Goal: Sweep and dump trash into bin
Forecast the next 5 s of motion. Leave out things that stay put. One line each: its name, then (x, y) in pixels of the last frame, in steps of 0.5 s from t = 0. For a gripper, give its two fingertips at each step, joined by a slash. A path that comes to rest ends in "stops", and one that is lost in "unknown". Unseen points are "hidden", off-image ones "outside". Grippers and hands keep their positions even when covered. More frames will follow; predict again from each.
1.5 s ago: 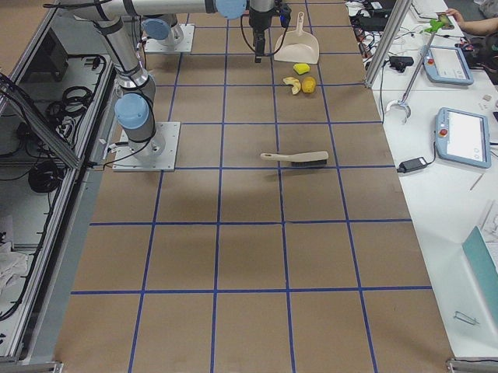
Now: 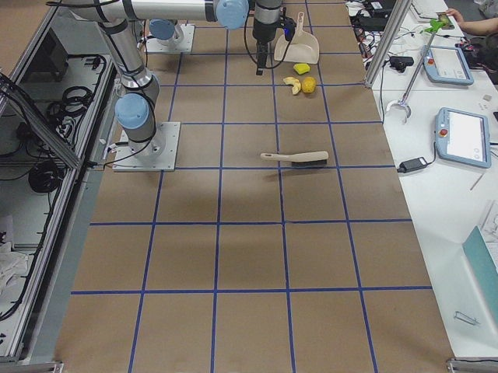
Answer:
beige hand brush: (300, 159) (300, 159) (300, 159) (300, 159) (300, 159) (300, 159) (300, 159) (303, 156) (307, 153) (309, 139) (310, 124)
robot's left gripper: (269, 3)/(263, 10) (287, 10)/(275, 16) (298, 16)/(283, 19) (305, 23)/(288, 23) (308, 23)/(292, 24) (307, 24)/(291, 24) (306, 24)/(291, 25) (305, 25)/(291, 26) (302, 27)/(296, 27) stops
robot's right gripper: (259, 61)/(259, 76) (263, 91)/(264, 107) (264, 116)/(267, 133) (266, 132)/(271, 149) (266, 146)/(271, 163) (266, 152)/(270, 167) (266, 154)/(269, 167) (268, 158)/(269, 164) (274, 154)/(275, 160) (279, 144)/(279, 149) (278, 123)/(279, 128)

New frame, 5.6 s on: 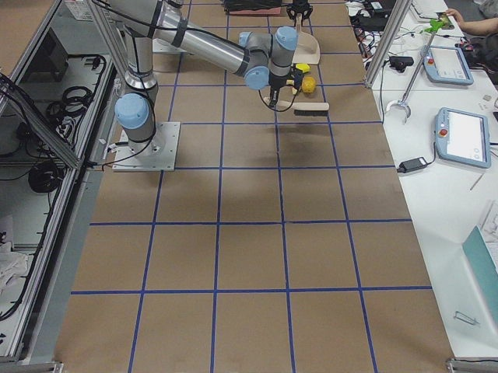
beige hand brush: (302, 108) (292, 100) (283, 93) (285, 90) (287, 86) (289, 83) (290, 78) (291, 72) (292, 66) (291, 60) (290, 55)
yellow sponge piece: (301, 68) (301, 68) (301, 68) (301, 68) (301, 68) (301, 68) (301, 68) (301, 62) (301, 57) (303, 55) (304, 53)
orange-yellow lump: (309, 85) (309, 85) (309, 85) (309, 84) (309, 83) (309, 79) (310, 75) (311, 70) (312, 64) stops
robot's right gripper: (272, 103)/(271, 107) (264, 91)/(263, 95) (257, 87)/(256, 91) (256, 85)/(255, 89) (262, 80)/(261, 84) (263, 78)/(262, 82) (264, 73)/(263, 76) (265, 65)/(264, 69) (267, 57)/(265, 61) (266, 51)/(265, 54) (267, 45)/(265, 48)

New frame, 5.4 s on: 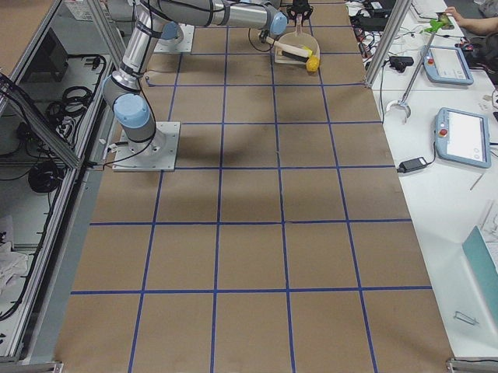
beige hand brush: (289, 51) (292, 53) (296, 55) (300, 58) (305, 63) (307, 65) (303, 62) (300, 59) (300, 57) (302, 56) (304, 55)
orange-yellow lump: (313, 64) (312, 64) (312, 65) (312, 64) (313, 63) (312, 61) (311, 58) (310, 54) stops
robot's right gripper: (266, 39)/(264, 43) (263, 32)/(261, 36) (269, 44)/(267, 47) (274, 57)/(274, 61) (279, 63)/(279, 67) (282, 65)/(282, 69) (281, 62)/(280, 66) (276, 55)/(275, 59) (272, 51)/(271, 55) (272, 47)/(271, 51) (275, 48)/(274, 51)

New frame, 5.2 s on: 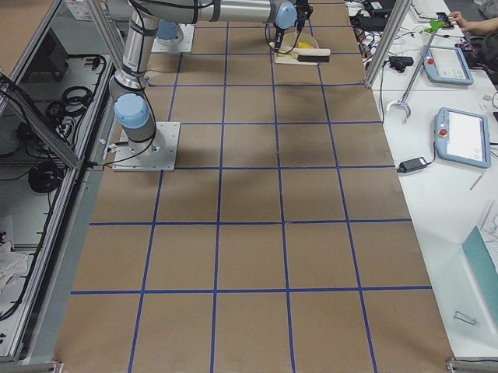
beige hand brush: (305, 54) (309, 70) (314, 94) (315, 116) (310, 134) (308, 145) (306, 153) (306, 155) stops
beige dustpan: (297, 47) (297, 47) (297, 46) (295, 38) (291, 23) (281, 11) (271, 1) hidden hidden hidden hidden
yellow sponge piece: (303, 47) (303, 47) hidden hidden (296, 20) hidden hidden hidden hidden hidden hidden
orange-yellow lump: (310, 53) (310, 53) (310, 52) (307, 44) (303, 29) hidden hidden hidden hidden hidden hidden
pale curved bread piece: (292, 51) (292, 51) hidden hidden (282, 26) hidden hidden hidden hidden hidden hidden
robot's left gripper: (302, 29)/(296, 29) (302, 29)/(296, 29) (302, 29)/(296, 29) (300, 22)/(295, 22) (293, 6)/(288, 6) outside outside outside outside outside outside
robot's right gripper: (277, 49)/(276, 53) (279, 64)/(278, 68) (284, 89)/(284, 93) (284, 116)/(284, 121) (278, 134)/(279, 139) (275, 144)/(275, 149) (273, 150)/(273, 155) (273, 153)/(273, 158) stops

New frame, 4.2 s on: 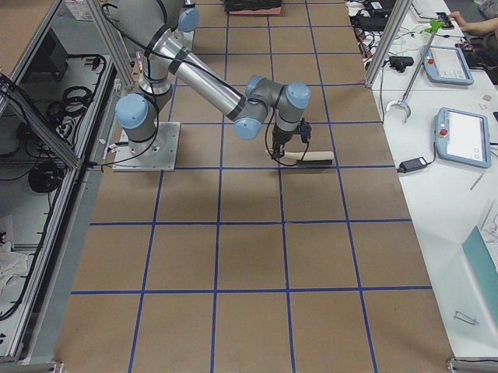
beige dustpan: hidden hidden hidden hidden hidden hidden (295, 24) (298, 36) (298, 41) stops
robot's left gripper: outside outside outside outside outside outside (294, 7)/(288, 7) (298, 20)/(293, 21) (300, 27)/(295, 27) stops
robot's right gripper: (273, 154)/(273, 159) (273, 154)/(273, 159) (273, 153)/(274, 160) (274, 148)/(274, 162) (276, 143)/(277, 161) (278, 122)/(279, 140) (268, 79)/(268, 95) (260, 55)/(261, 71) stops

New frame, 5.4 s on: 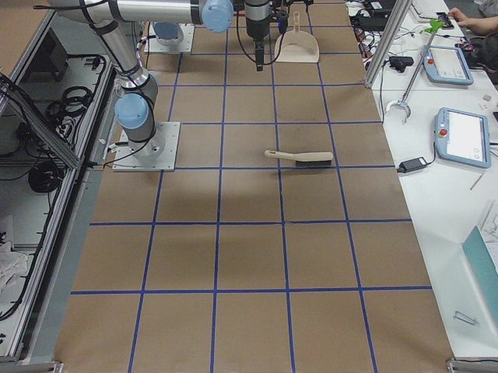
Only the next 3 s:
robot's left gripper: (306, 15)/(290, 16) outside/(283, 1) outside outside outside/(268, 1) outside/(266, 1) outside/(265, 1)

